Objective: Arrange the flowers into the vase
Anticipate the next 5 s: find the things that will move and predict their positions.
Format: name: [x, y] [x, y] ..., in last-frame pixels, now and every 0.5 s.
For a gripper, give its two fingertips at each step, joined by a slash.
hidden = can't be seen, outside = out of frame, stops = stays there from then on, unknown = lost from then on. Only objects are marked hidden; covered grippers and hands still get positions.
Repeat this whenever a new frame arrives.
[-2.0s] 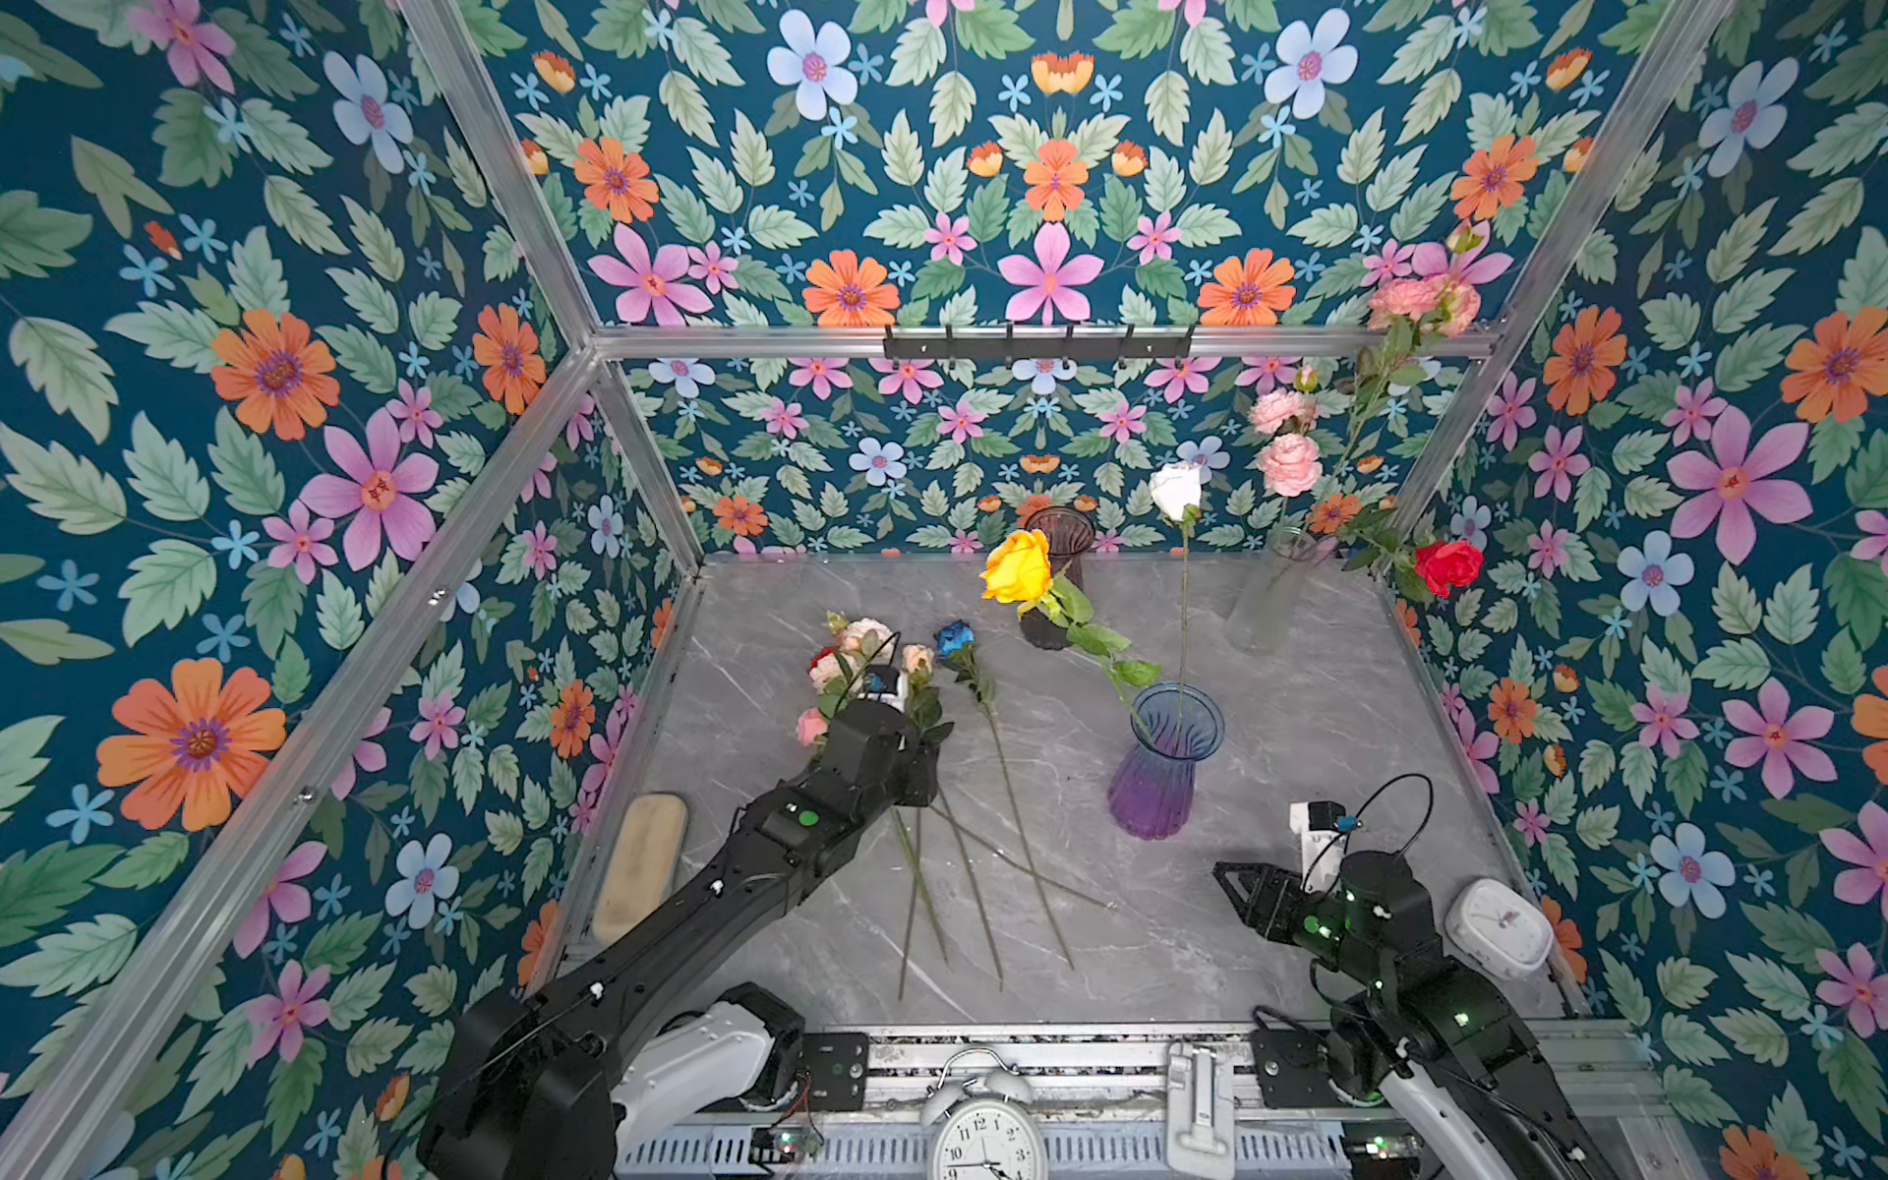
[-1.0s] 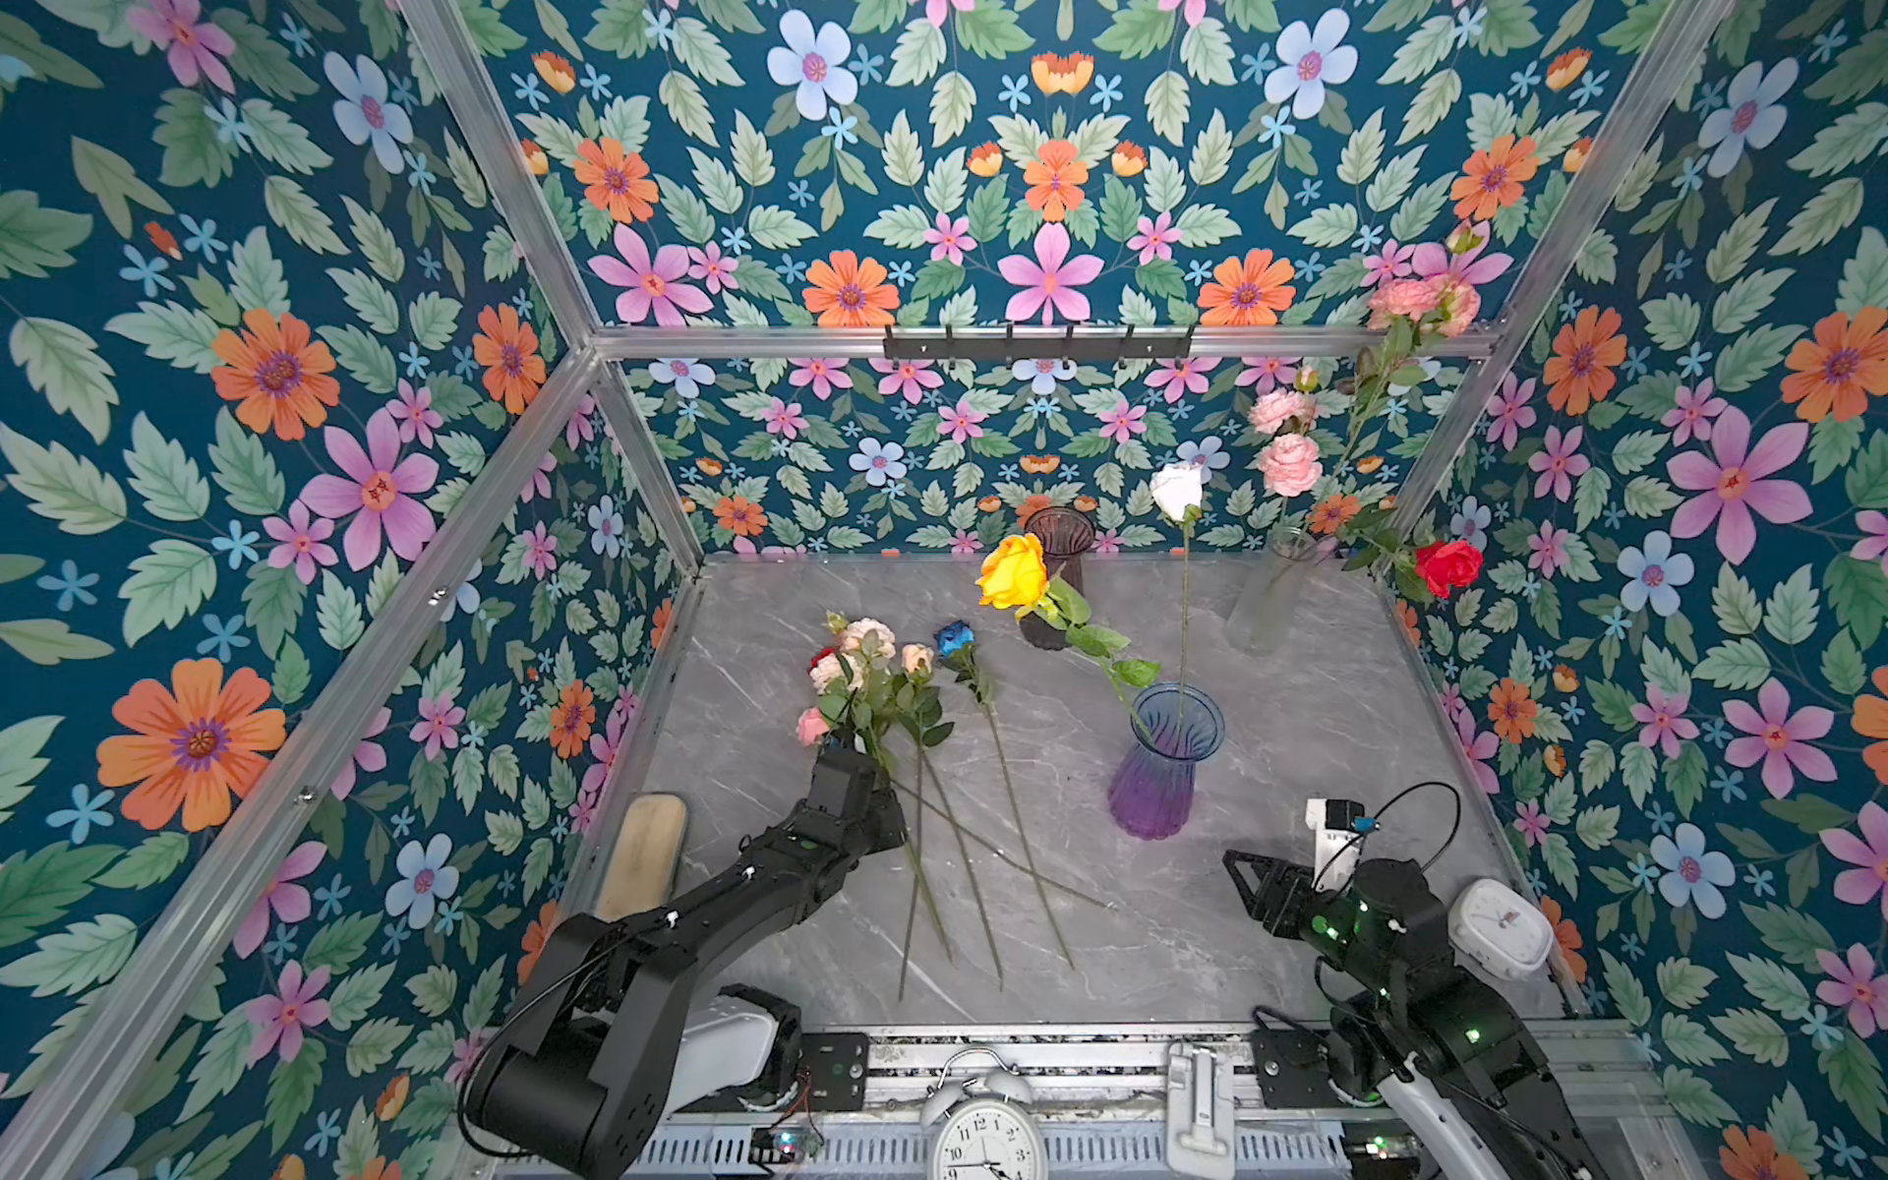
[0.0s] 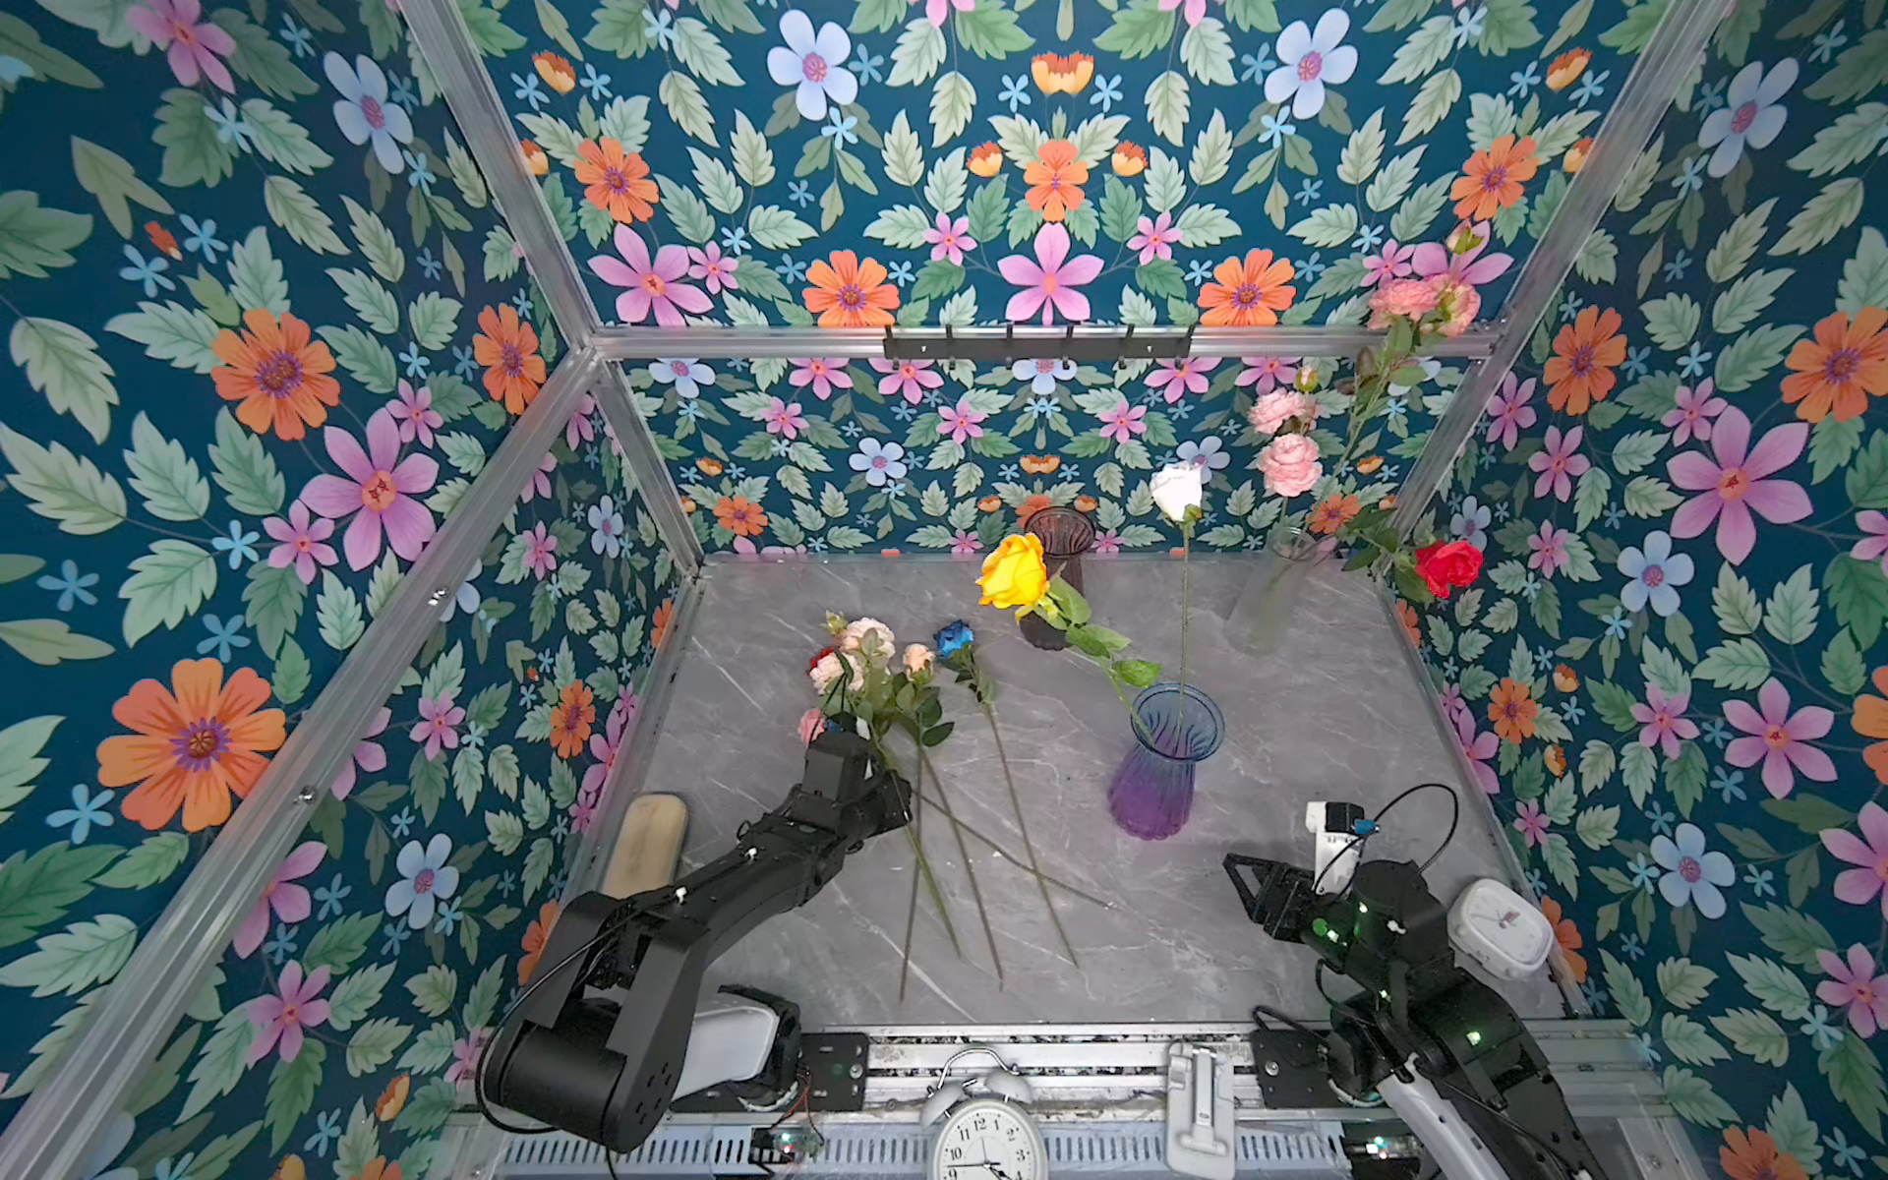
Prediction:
cream multi-bloom rose stem: [879, 723] [879, 723] [883, 715] [881, 661] [830, 483] [1069, 315] [1448, 432] [1415, 531] [1355, 525] [1308, 515] [1280, 553]
yellow rose: [1074, 625] [1074, 625] [1074, 625] [1074, 625] [1074, 625] [1074, 625] [1074, 625] [1073, 625] [1070, 622] [1082, 605] [1101, 586]
robot's left gripper: [892, 793]/[908, 788] [894, 799]/[907, 794] [900, 796]/[902, 796] [892, 742]/[892, 742] [868, 622]/[869, 622] [1128, 530]/[1128, 531] [1301, 627]/[1302, 629] [1281, 645]/[1281, 646] [1250, 647]/[1250, 648] [1215, 628]/[1215, 629] [1210, 642]/[1211, 642]

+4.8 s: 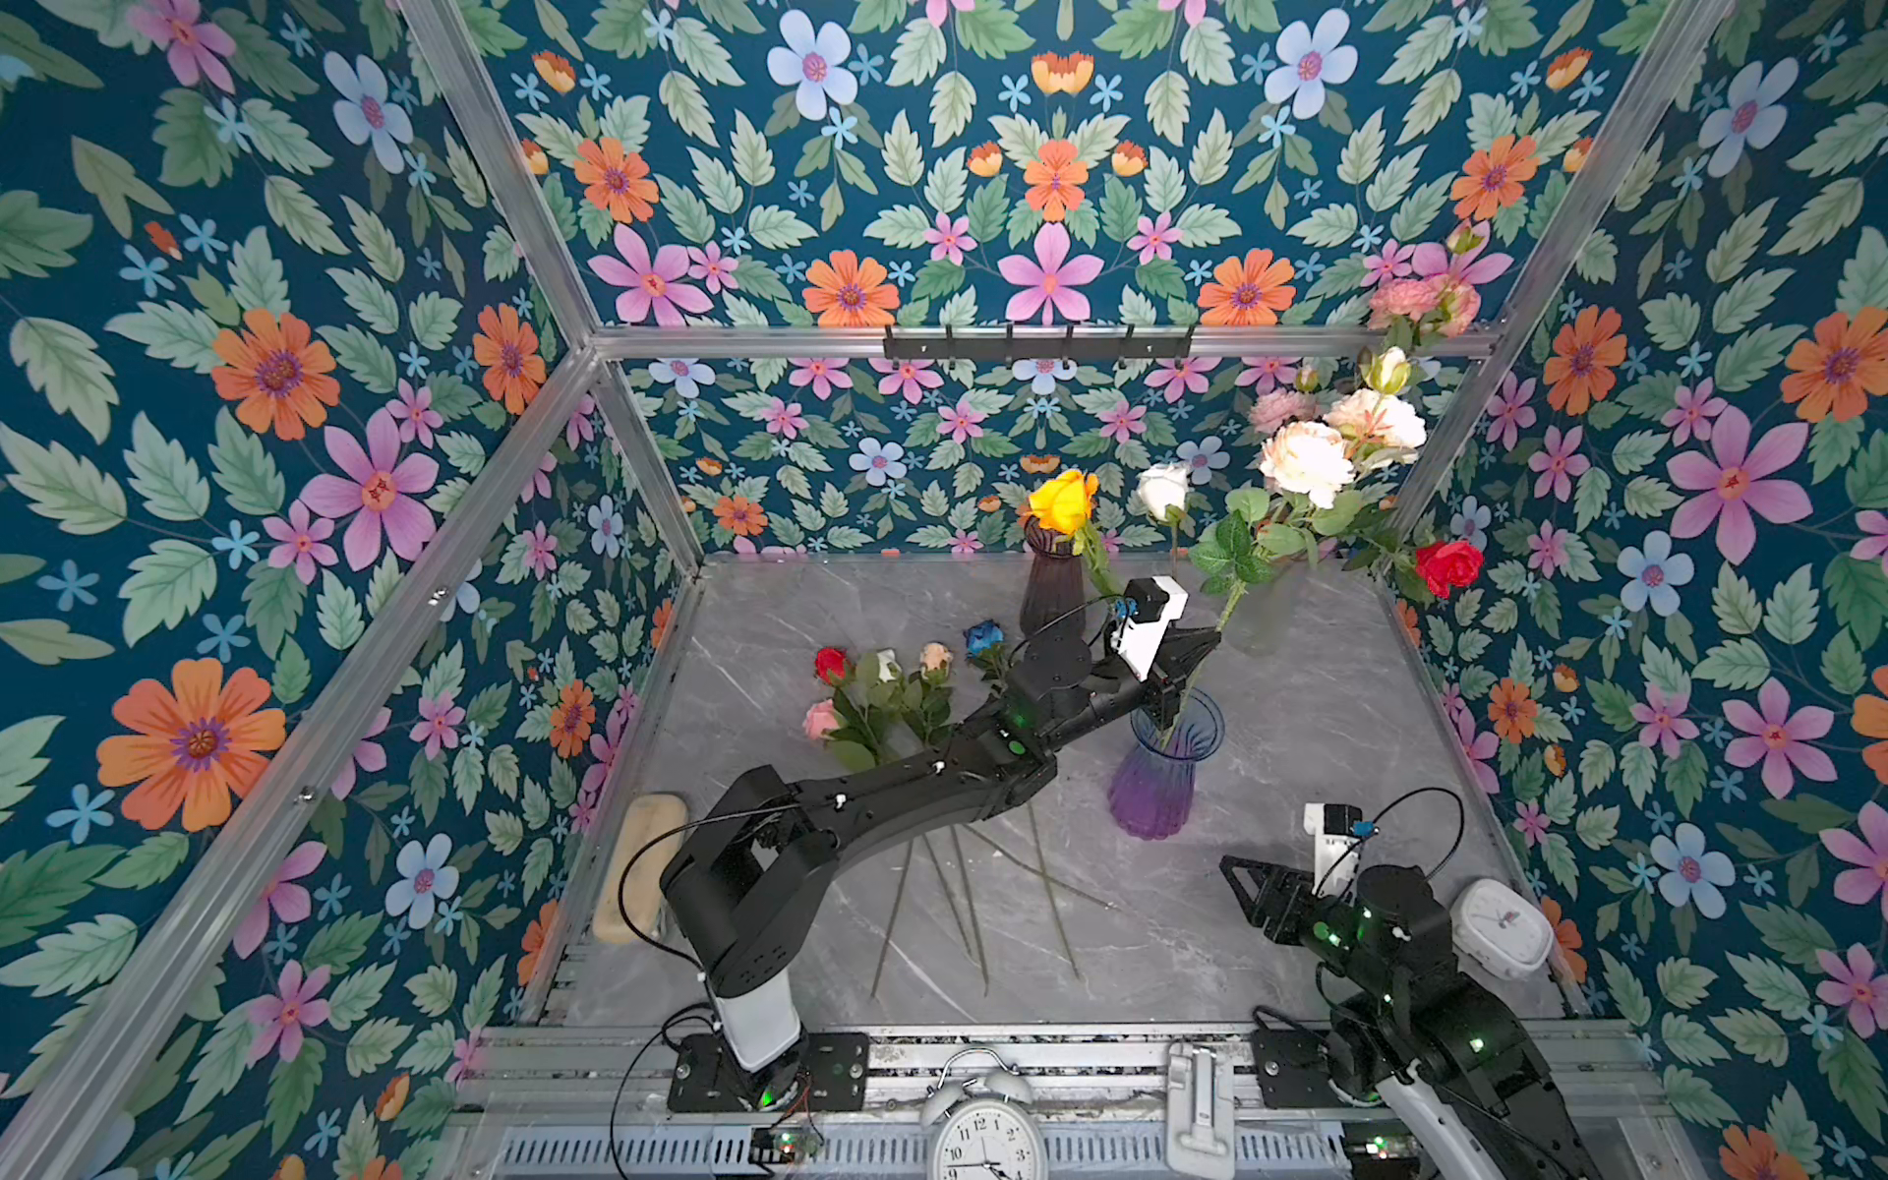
cream multi-bloom rose stem: [1292, 504] [1263, 625] stops
red rose: [876, 740] [876, 740] [876, 740] [876, 740] [876, 740] [876, 740] [876, 740] [876, 740] [876, 740] [886, 725] [875, 680]
robot's left gripper: [1215, 632]/[1216, 633] [1192, 643]/[1216, 668] [1192, 634]/[1213, 655] [1191, 624]/[1208, 655] [1053, 700]/[1077, 722] [912, 755]/[940, 755] [904, 778]/[924, 772] [895, 785]/[917, 778] [901, 797]/[919, 789] [912, 789]/[913, 788] [909, 749]/[909, 748]

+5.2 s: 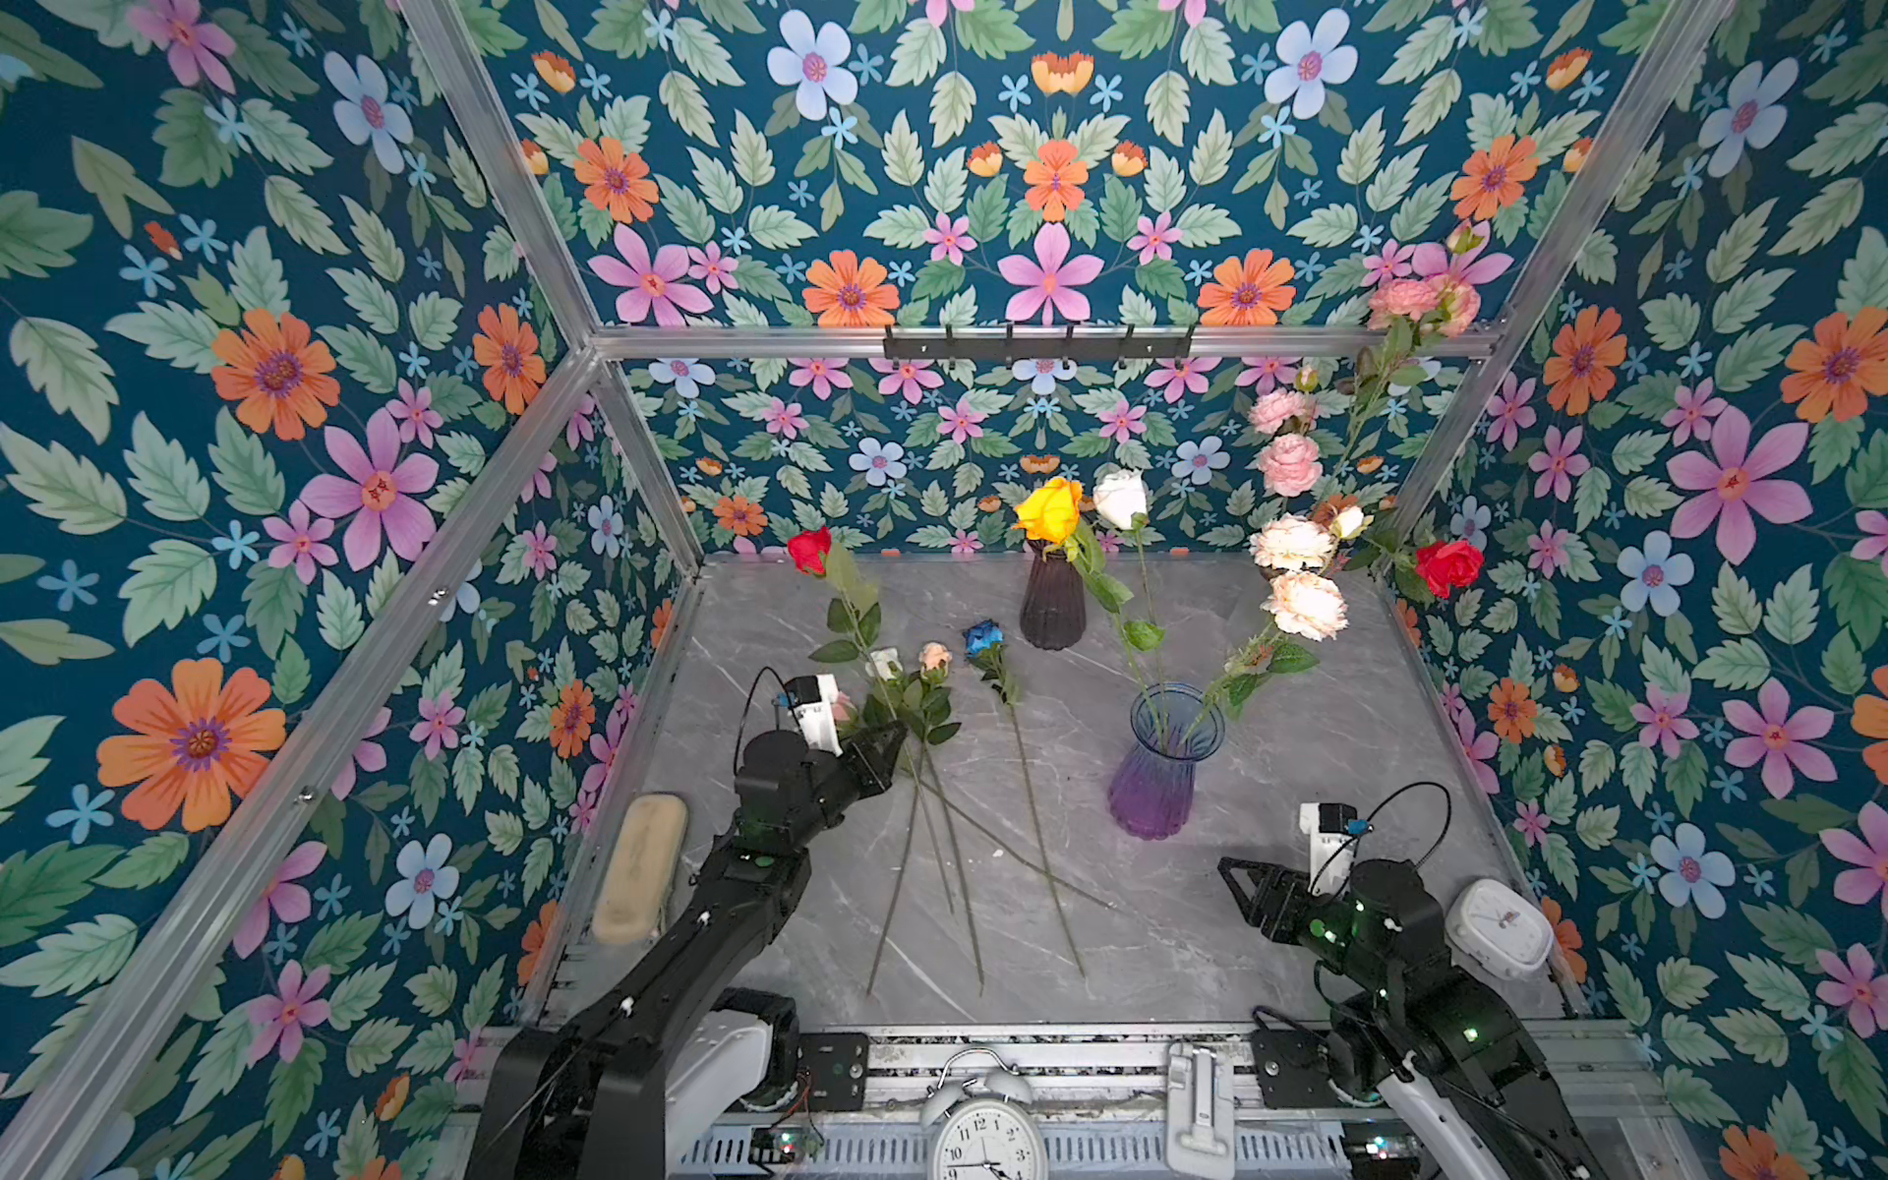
red rose: [864, 655] [788, 552] [881, 502] [975, 488] [1071, 483] [1177, 496] [1192, 493] [1148, 619] [1132, 621] [1115, 614] [1112, 614]
robot's left gripper: [902, 724]/[903, 724] [884, 647]/[885, 647] [988, 632]/[988, 633] [1086, 618]/[1086, 619] [1145, 607]/[1145, 608] [1188, 623]/[1189, 624] [1194, 626]/[1195, 627] [1162, 636]/[1192, 666] [1130, 667]/[1160, 695] [1007, 738]/[1041, 763] [935, 814]/[971, 830]

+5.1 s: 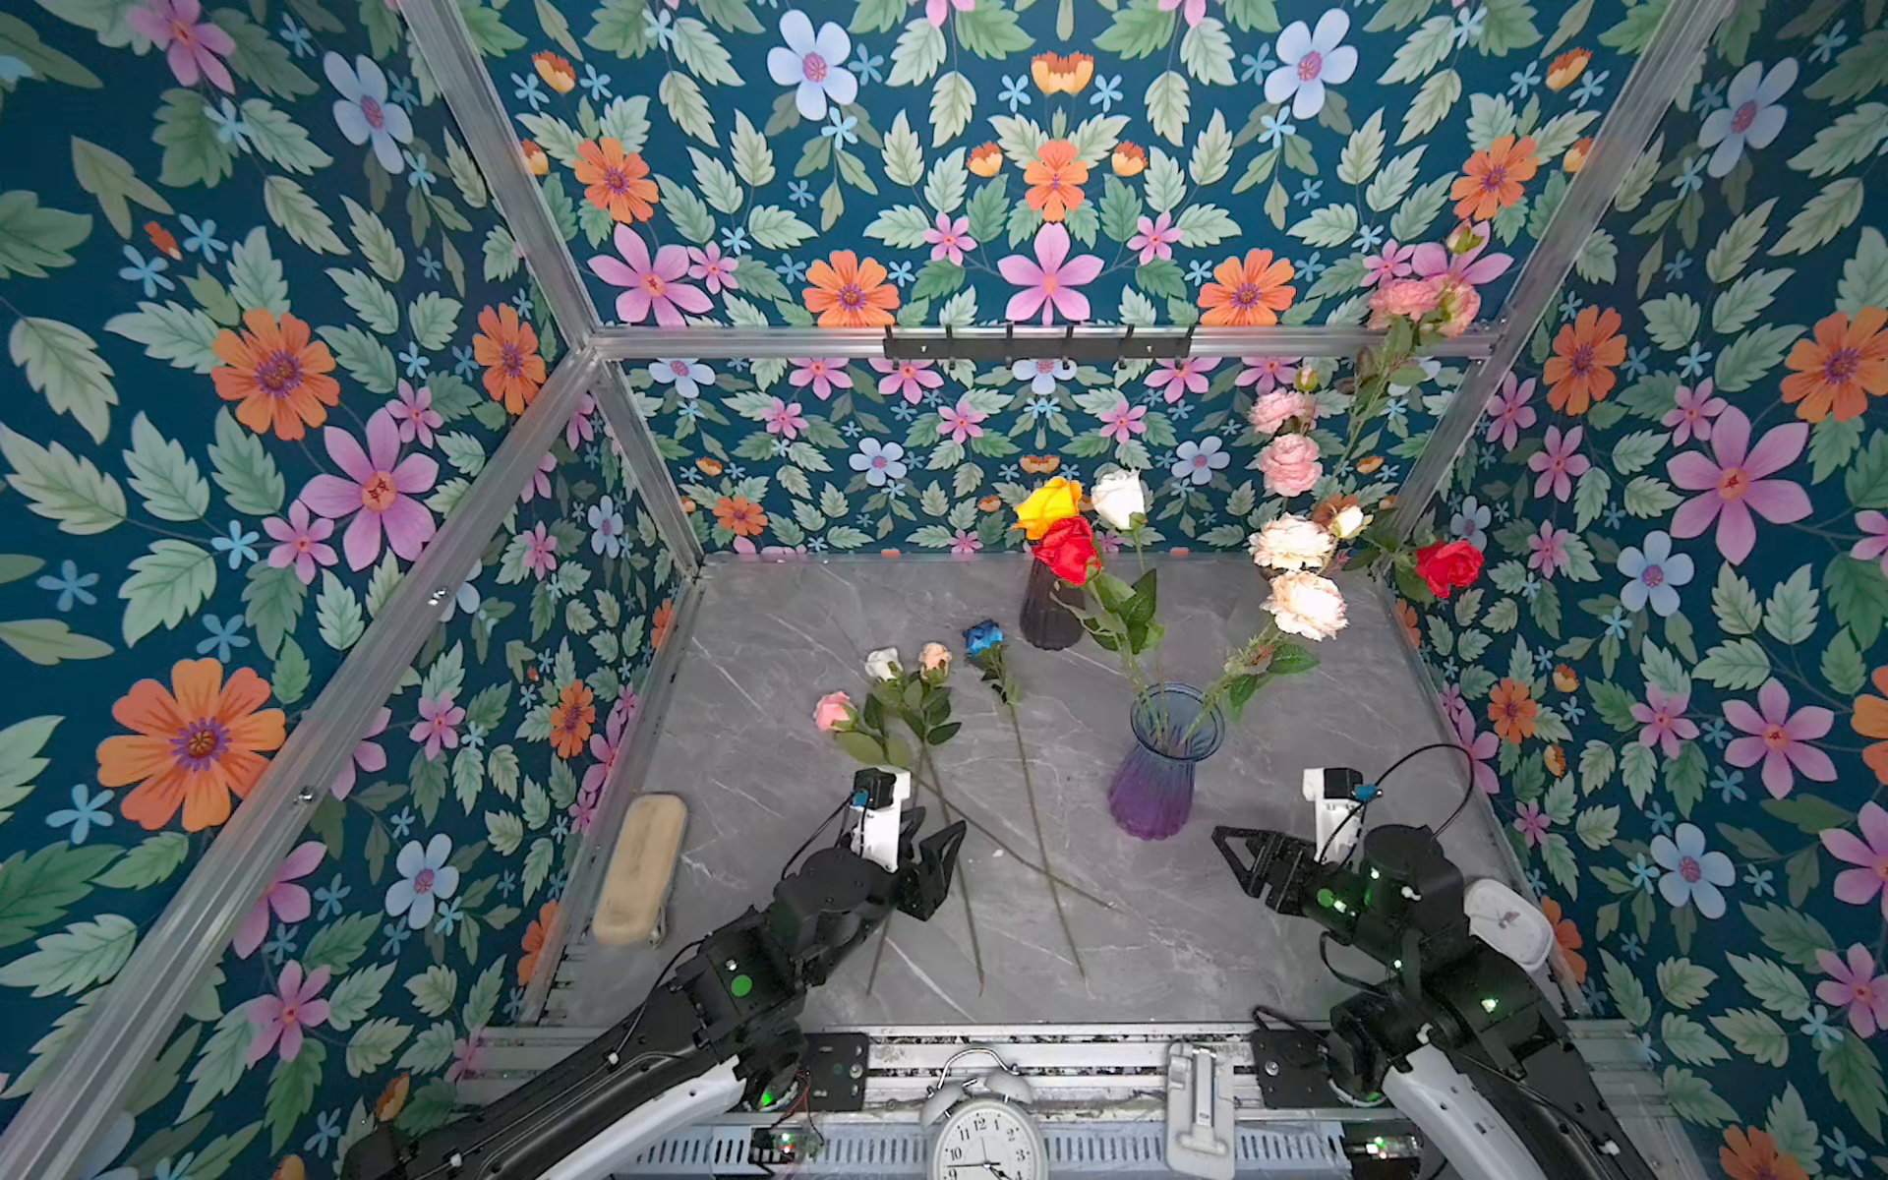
cream multi-bloom rose stem: [1271, 617] [1271, 617] [1270, 615] [1267, 613] [1267, 612] [1277, 619] [1271, 617] [1271, 617] [1271, 617] [1255, 597] [1240, 579]
robot's left gripper: [928, 814]/[965, 828] [903, 790]/[935, 801] [914, 824]/[938, 838] [896, 818]/[915, 828] [894, 816]/[913, 825] [891, 811]/[909, 819] [882, 802]/[899, 809] stops
robot's right gripper: [1216, 832]/[1247, 840] [1209, 761]/[1237, 775] [1216, 731]/[1240, 748] [1205, 732]/[1226, 746] [1196, 724]/[1222, 743] [1180, 783]/[1209, 787] [1145, 888]/[1187, 878] [1133, 865]/[1175, 855] [1125, 833]/[1169, 824] [1130, 807]/[1175, 800] [1135, 777]/[1178, 773]

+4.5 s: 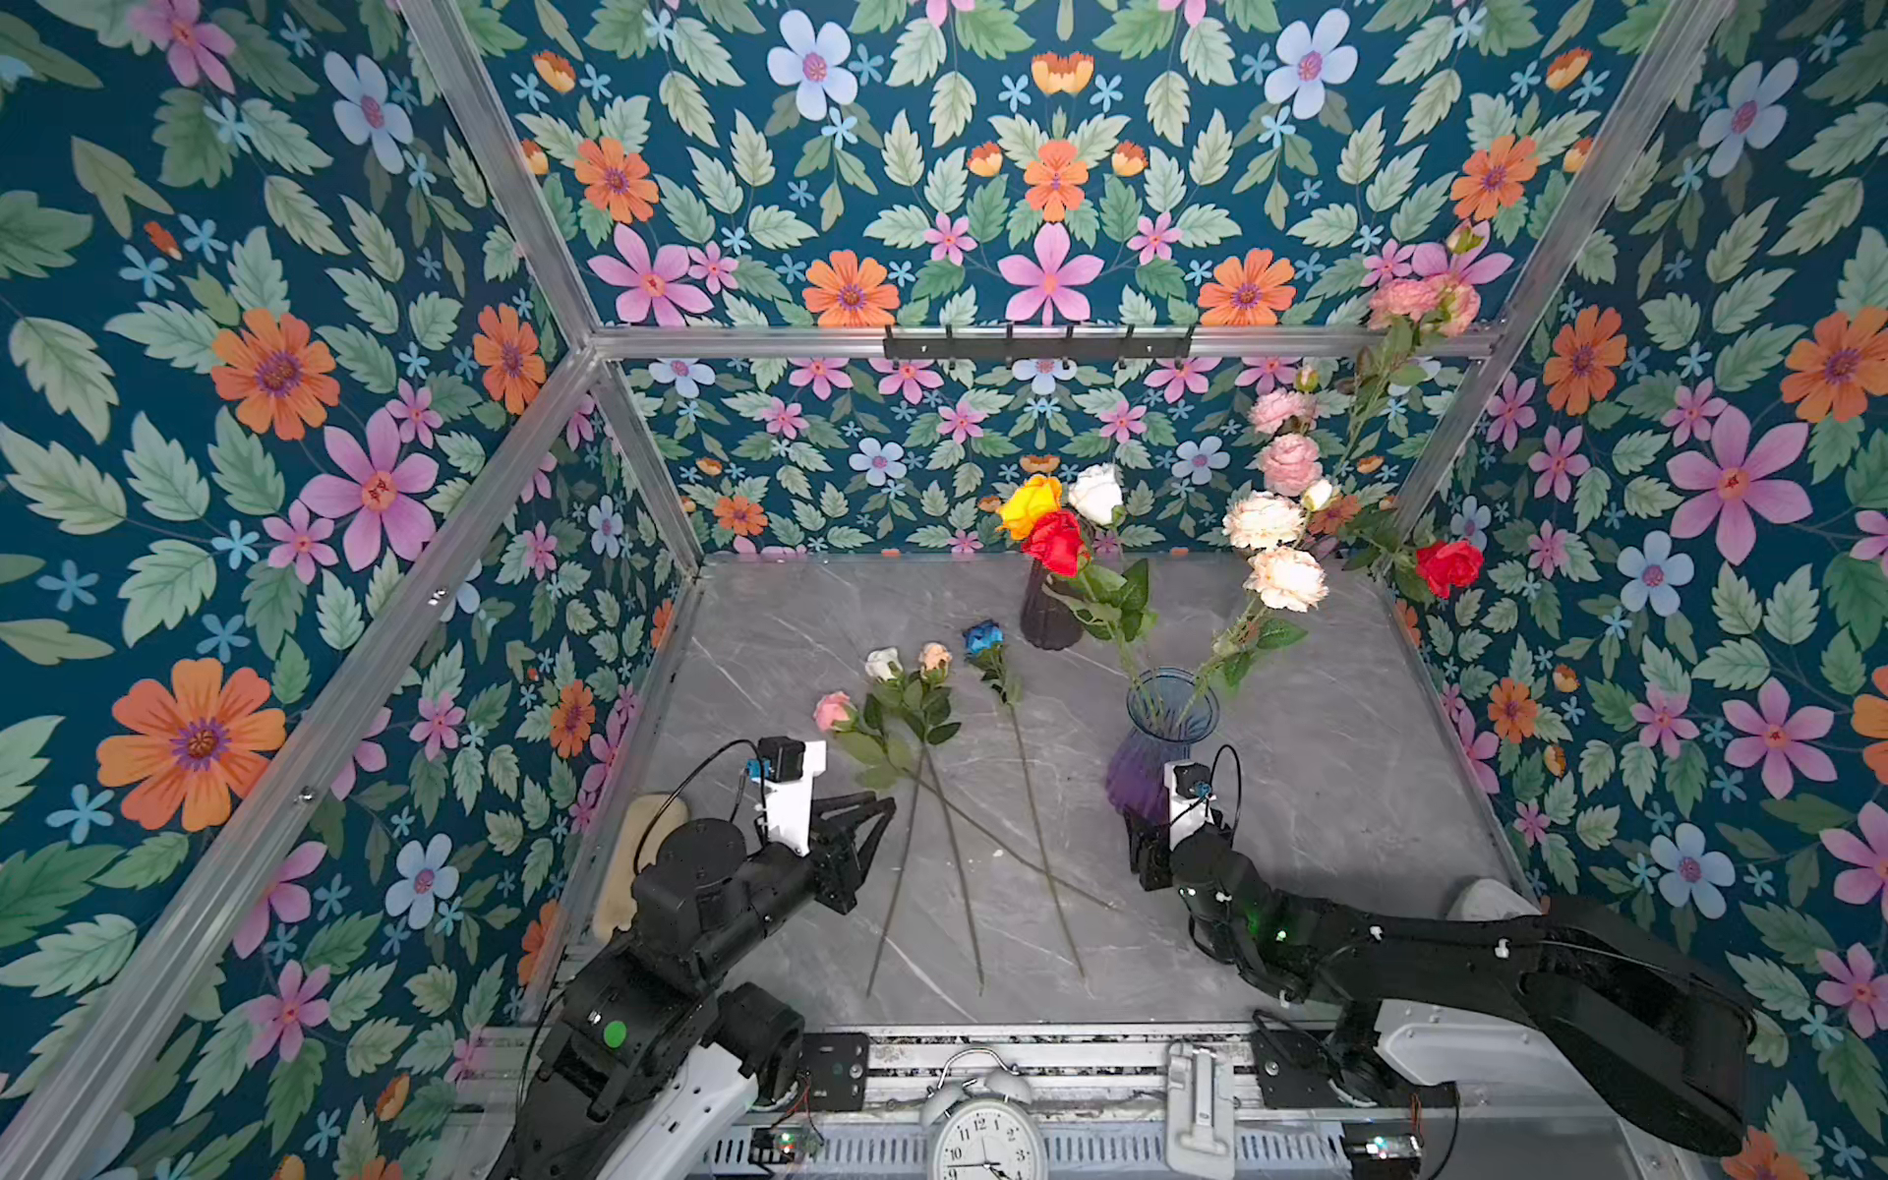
cream multi-bloom rose stem: [1254, 596] [1239, 578] [1224, 560] [1209, 543] [1215, 518] [1218, 493] [1180, 469] [1180, 469] [1180, 469] [1183, 461] [1172, 451]
red rose: [1100, 605] [1091, 594] [1081, 583] [1071, 572] [1090, 545] [1096, 525] [1091, 525] [1091, 525] [1091, 525] [1103, 519] [1129, 519]
purple-blue glass vase: [1156, 746] [1148, 731] [1139, 715] [1130, 699] [1146, 674] [1151, 642] [1142, 625] [1142, 625] [1142, 625] [1146, 614] [1155, 602]
yellow rose: [1083, 584] [1072, 572] [1061, 560] [1050, 549] [1063, 535] [1068, 514] [1056, 516] [1056, 516] [1056, 516] [1064, 515] [1089, 526]
white rose: [1121, 581] [1108, 569] [1095, 558] [1083, 546] [1096, 526] [1096, 503] [1080, 496] [1080, 496] [1080, 496] [1085, 494] [1097, 500]
robot's right gripper: [1130, 806]/[1175, 799] [1133, 775]/[1177, 771] [1104, 756]/[1170, 752] [1103, 736]/[1171, 745] [1122, 714]/[1188, 730] [1123, 688]/[1187, 701] [1122, 688]/[1184, 703] [1096, 715]/[1131, 714] [1128, 703]/[1129, 703] [1130, 690]/[1130, 690] [1153, 672]/[1154, 672]

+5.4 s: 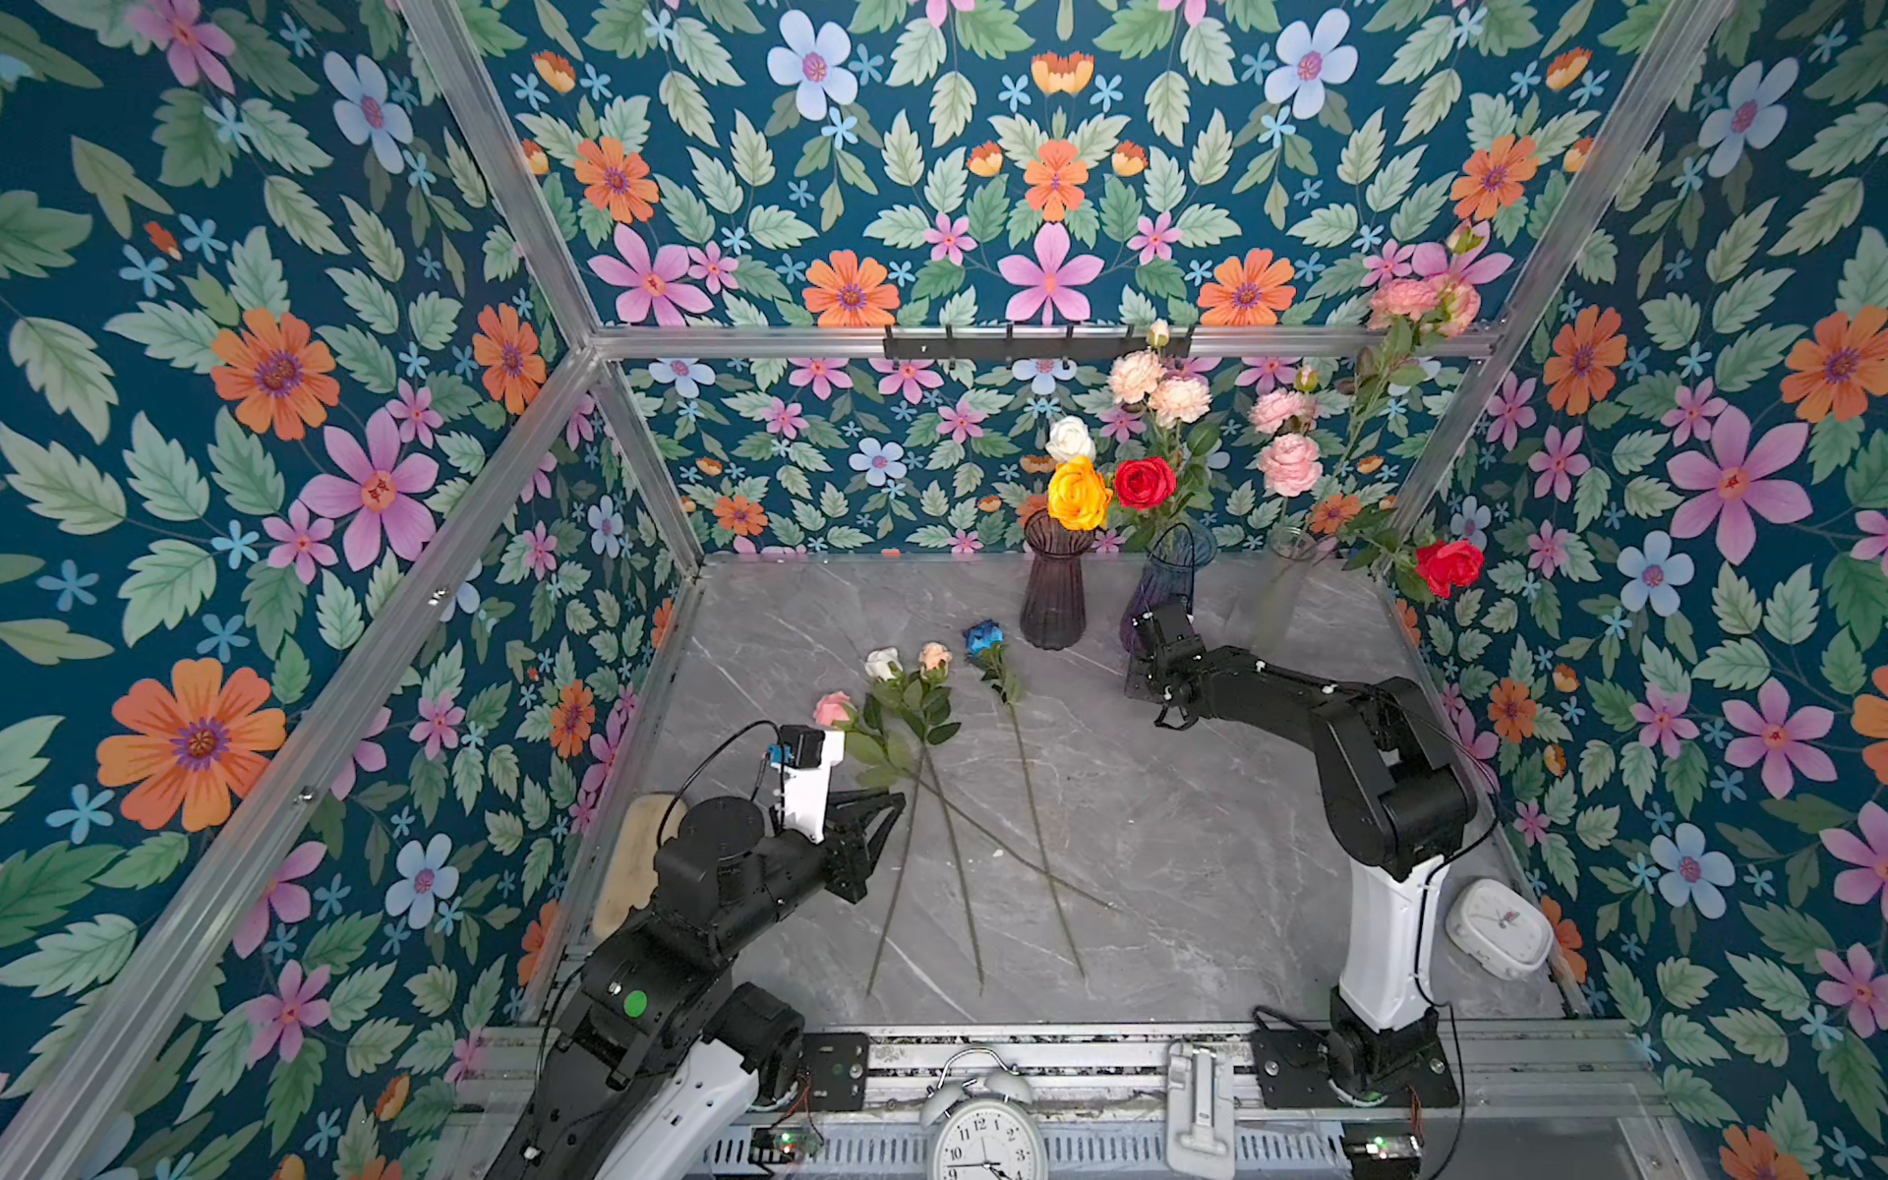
dark maroon glass vase: [1053, 581] [1053, 581] [1053, 581] [1053, 581] [1053, 581] [1057, 581] [1057, 584] [1037, 596] [1031, 644] [1077, 717] [1080, 770]
robot's left gripper: [894, 794]/[908, 800] [893, 794]/[909, 799] [941, 740]/[969, 741] [1011, 535]/[1037, 532] [1014, 535]/[1038, 531] [1038, 531]/[1055, 526] [1030, 543]/[1045, 540] [1023, 578]/[1025, 578] [998, 607]/[1004, 606] [1053, 701]/[1058, 701] [1062, 753]/[1068, 754]
robot's right gripper: [1162, 672]/[1163, 672] [1172, 683]/[1172, 683] [1235, 746]/[1236, 746] [1262, 825]/[1263, 826] stops

